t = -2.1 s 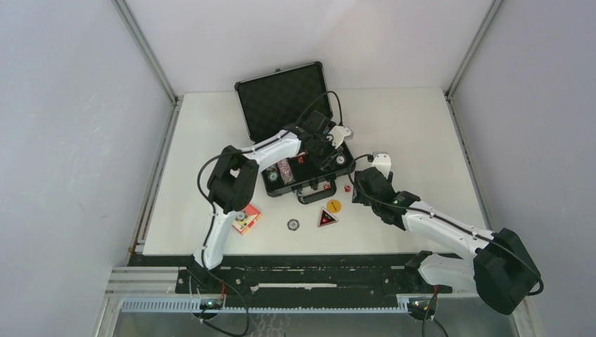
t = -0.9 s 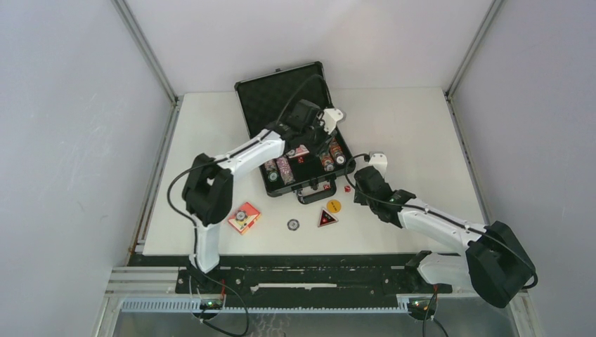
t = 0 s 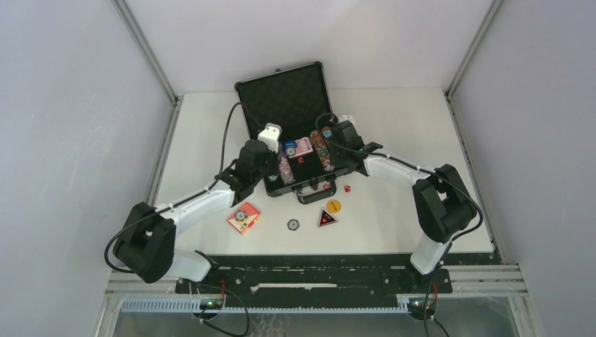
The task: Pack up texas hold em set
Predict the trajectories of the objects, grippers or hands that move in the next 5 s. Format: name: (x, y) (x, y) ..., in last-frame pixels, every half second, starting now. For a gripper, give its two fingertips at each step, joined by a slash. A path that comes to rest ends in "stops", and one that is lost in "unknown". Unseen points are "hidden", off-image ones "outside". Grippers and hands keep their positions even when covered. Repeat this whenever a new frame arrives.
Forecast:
robot's right gripper: (334, 158)/(334, 158) (333, 164)/(333, 164) (333, 167)/(333, 167) (333, 168)/(333, 168) (333, 167)/(333, 167) (332, 166)/(332, 166) (332, 166)/(332, 166) (332, 161)/(332, 161) (331, 159)/(331, 159) (327, 169)/(327, 169) (328, 168)/(328, 168)

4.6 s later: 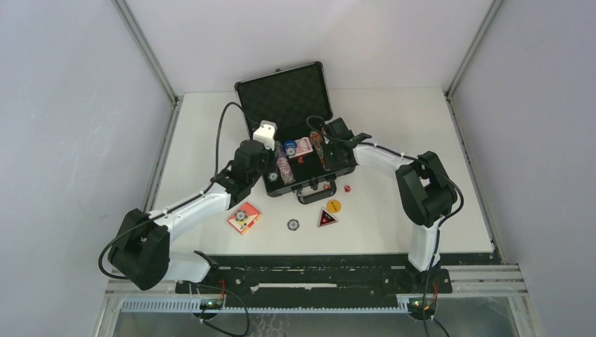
robot's left gripper: (271, 152)/(277, 153) (271, 152)/(277, 153) (271, 152)/(277, 153) (272, 152)/(278, 154) (255, 155)/(278, 154) (253, 172)/(276, 169) (243, 170)/(265, 164) (234, 180)/(253, 170) stops
robot's right gripper: (327, 169)/(327, 169) (329, 167)/(329, 167) (328, 163)/(328, 163) (331, 159)/(331, 159) (329, 178)/(345, 173) (318, 208)/(336, 198) (294, 215)/(307, 202) (288, 229)/(299, 217) (289, 231)/(298, 221) stops

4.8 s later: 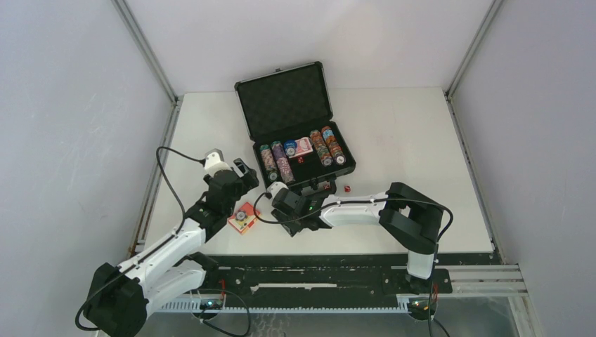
robot's right gripper: (288, 229)/(295, 221) (287, 227)/(294, 220) (291, 223)/(297, 217) (290, 222)/(298, 214) (279, 202)/(289, 194) (317, 174)/(335, 169) (346, 171)/(357, 171) (344, 184)/(353, 183) (342, 189)/(351, 188) (345, 188)/(349, 188) (340, 175)/(343, 175)

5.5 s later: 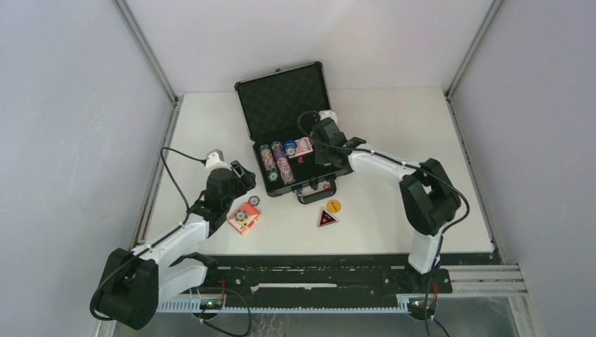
red die: (327, 186) (327, 186) (327, 186) (327, 186) (327, 186) (327, 186) (327, 186) (326, 185) (320, 182) (316, 180) (314, 179)
red die: (301, 159) (301, 159) (301, 159) (300, 159) (297, 160) (296, 161) (296, 161) (296, 160) (293, 154) (292, 151) (290, 150)
robot's left gripper: (239, 180)/(252, 174) (239, 180)/(252, 173) (238, 180)/(252, 173) (238, 181)/(251, 174) (239, 181)/(252, 174) (258, 183)/(264, 181) (284, 194)/(284, 194) (291, 184)/(291, 184) (283, 176)/(283, 176) (263, 186)/(263, 186) (262, 184)/(262, 184)
robot's right gripper: (317, 157)/(321, 156) (308, 154)/(311, 153) (308, 158)/(311, 157) (307, 156)/(313, 155) (304, 156)/(318, 152) (329, 153)/(329, 153) (352, 177)/(352, 177) (347, 178)/(347, 178) (336, 171)/(336, 171) (326, 174)/(326, 174) (318, 178)/(318, 178)

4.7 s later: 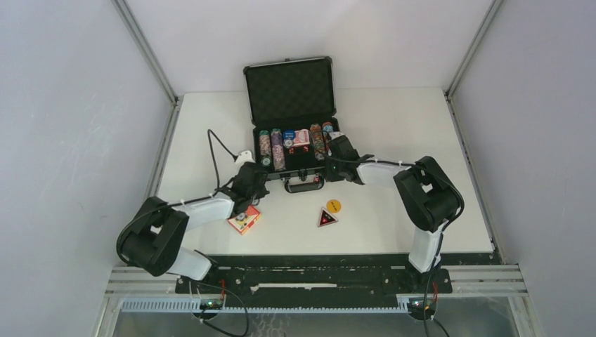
red die: (305, 149) (303, 149) (300, 149) (299, 149) (299, 149) (299, 149) (299, 149) (296, 149) (291, 148) stops
red die: (292, 151) (289, 150) (286, 149) (285, 149) (285, 149) (285, 149) (285, 149) (282, 148) (277, 147) stops
robot's left gripper: (262, 186)/(262, 186) (262, 183)/(262, 183) (262, 182)/(263, 182) (262, 183)/(263, 182) (263, 183)/(264, 182) (264, 183)/(265, 182) (264, 182)/(265, 182) (264, 180)/(265, 180) (257, 182)/(268, 178) (248, 177)/(269, 169) (229, 168)/(249, 157)
robot's right gripper: (324, 177)/(324, 177) (312, 181)/(312, 181) (312, 178)/(312, 178) (307, 172)/(307, 172) (316, 176)/(316, 176) (334, 172)/(334, 172) (342, 159)/(342, 159) (333, 157)/(333, 157) (327, 163)/(329, 163) (303, 181)/(313, 177) (305, 184)/(313, 181)

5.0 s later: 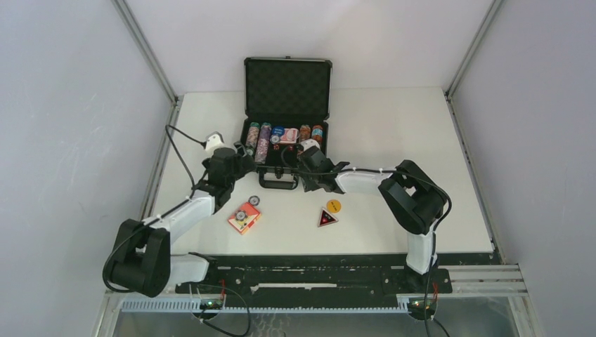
robot's left gripper: (229, 168)/(250, 158) (229, 168)/(249, 158) (225, 168)/(245, 157) (226, 173)/(245, 162) (225, 180)/(242, 168) (225, 183)/(241, 171) (225, 184)/(242, 173) (225, 185)/(242, 173) stops
robot's right gripper: (305, 184)/(313, 181) (304, 180)/(309, 178) (306, 179)/(309, 178) (305, 170)/(308, 169) (292, 150)/(295, 149) (282, 142)/(285, 141) (284, 145)/(287, 144) (281, 142)/(288, 140) (288, 147)/(296, 145) (310, 155)/(318, 153) (321, 162)/(328, 161)

